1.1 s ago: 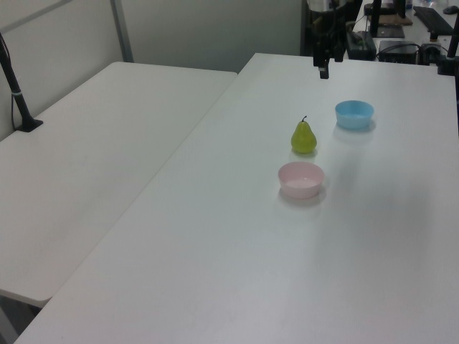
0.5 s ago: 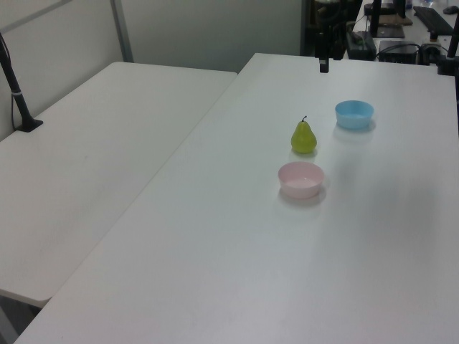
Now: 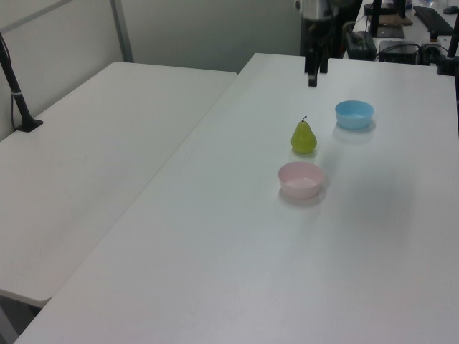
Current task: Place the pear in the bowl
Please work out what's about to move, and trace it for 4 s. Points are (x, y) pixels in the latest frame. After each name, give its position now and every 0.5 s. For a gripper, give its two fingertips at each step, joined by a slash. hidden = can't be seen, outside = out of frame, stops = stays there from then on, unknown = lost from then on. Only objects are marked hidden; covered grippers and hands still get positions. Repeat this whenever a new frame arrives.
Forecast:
green pear: (303, 139) (303, 139) (304, 138) (303, 133) (297, 123) (296, 157) (303, 171) stops
gripper: (324, 74)/(314, 87) (304, 120)/(297, 136) (305, 132)/(302, 145) (304, 127)/(301, 140) (297, 117)/(294, 128) (296, 152)/(295, 166) (302, 162)/(301, 178) (303, 154)/(298, 173) (332, 80)/(322, 95)

